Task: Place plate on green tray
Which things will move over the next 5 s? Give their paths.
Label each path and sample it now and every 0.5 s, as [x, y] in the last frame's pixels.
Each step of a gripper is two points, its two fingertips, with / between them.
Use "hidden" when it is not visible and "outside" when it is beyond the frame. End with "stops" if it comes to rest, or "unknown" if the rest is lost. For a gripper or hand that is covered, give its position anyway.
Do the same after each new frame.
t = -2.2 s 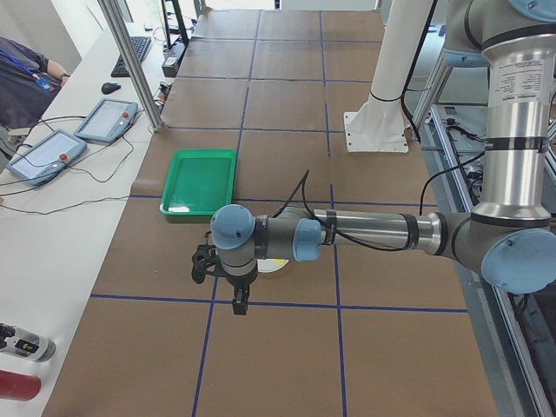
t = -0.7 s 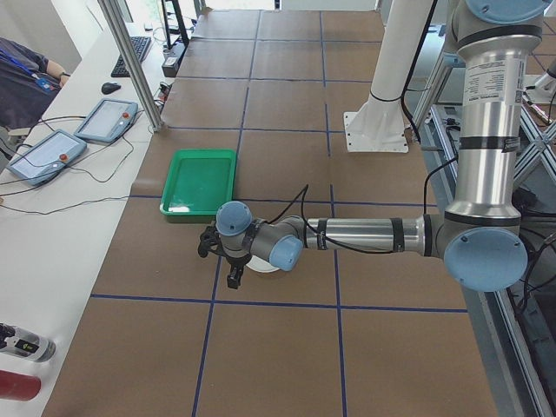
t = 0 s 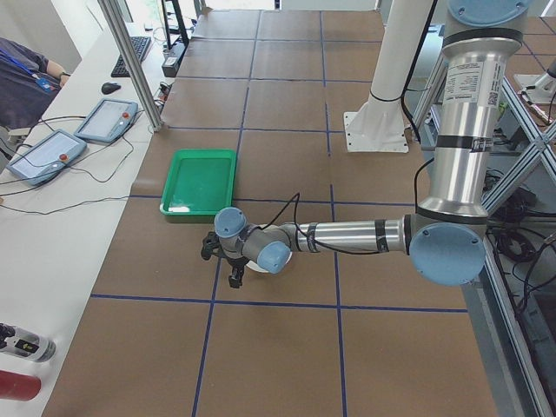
white plate with yellow utensil: [268, 253] [268, 253] [268, 253] [268, 253] [269, 247] [270, 238] [271, 229] hidden hidden hidden [210, 175]
black robot gripper: [235, 288]/[237, 280] [237, 285]/[239, 278] [239, 282]/[241, 275] [241, 279]/[244, 274] [244, 275]/[246, 270] [247, 270]/[250, 266] [250, 264]/[253, 261] [242, 241]/[245, 238] [234, 218]/[237, 214] [204, 206]/[207, 202] [184, 198]/[185, 194]

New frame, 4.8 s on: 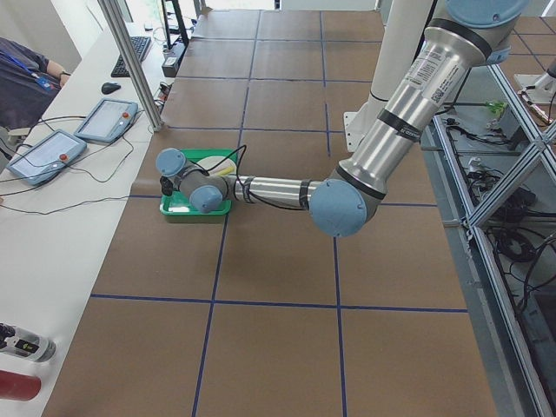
white plate with yellow utensil: [214, 174] [206, 176] [199, 178] stops
black robot gripper: [187, 199]/[189, 195] [180, 197]/[181, 193] [173, 196]/[174, 190] [174, 194]/[175, 188] [175, 194]/[176, 187] [179, 200]/[180, 193] [182, 206]/[184, 199] [188, 239]/[190, 231] [222, 298]/[225, 290] [239, 318]/[241, 309] [245, 316]/[247, 307]

